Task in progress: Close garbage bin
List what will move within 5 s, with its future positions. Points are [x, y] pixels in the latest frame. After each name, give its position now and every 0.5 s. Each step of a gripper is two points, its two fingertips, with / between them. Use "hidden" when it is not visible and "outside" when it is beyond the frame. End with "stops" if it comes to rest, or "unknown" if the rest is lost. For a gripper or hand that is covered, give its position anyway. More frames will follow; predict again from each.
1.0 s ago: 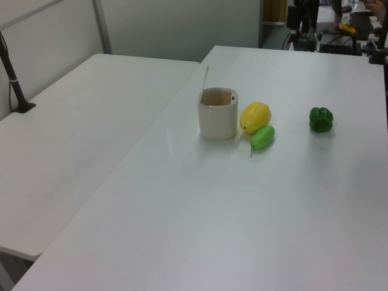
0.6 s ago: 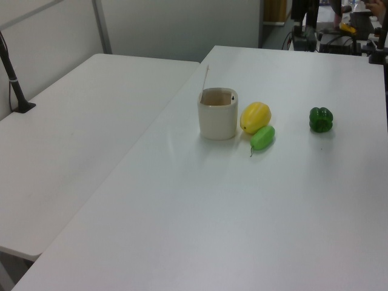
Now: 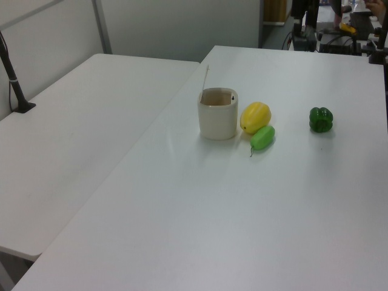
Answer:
white garbage bin lid: [205, 82] [205, 82] [205, 82] [205, 82] [205, 82] [205, 82] [205, 82] [209, 85] [215, 92] [217, 97] [217, 97]
gripper: [309, 25]/[297, 32] [307, 28]/[296, 33] [298, 38]/[297, 39] [283, 35]/[283, 35] [246, 35]/[246, 35] [214, 39]/[214, 39] [204, 61]/[204, 61] [210, 75]/[210, 75] [226, 81]/[226, 81] [228, 96]/[228, 96] [228, 96]/[228, 96]

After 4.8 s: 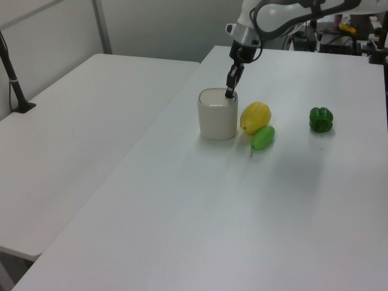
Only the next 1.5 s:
gripper: [228, 97]/[228, 97] [230, 89]/[230, 89] [277, 61]/[276, 62] [304, 46]/[298, 52]

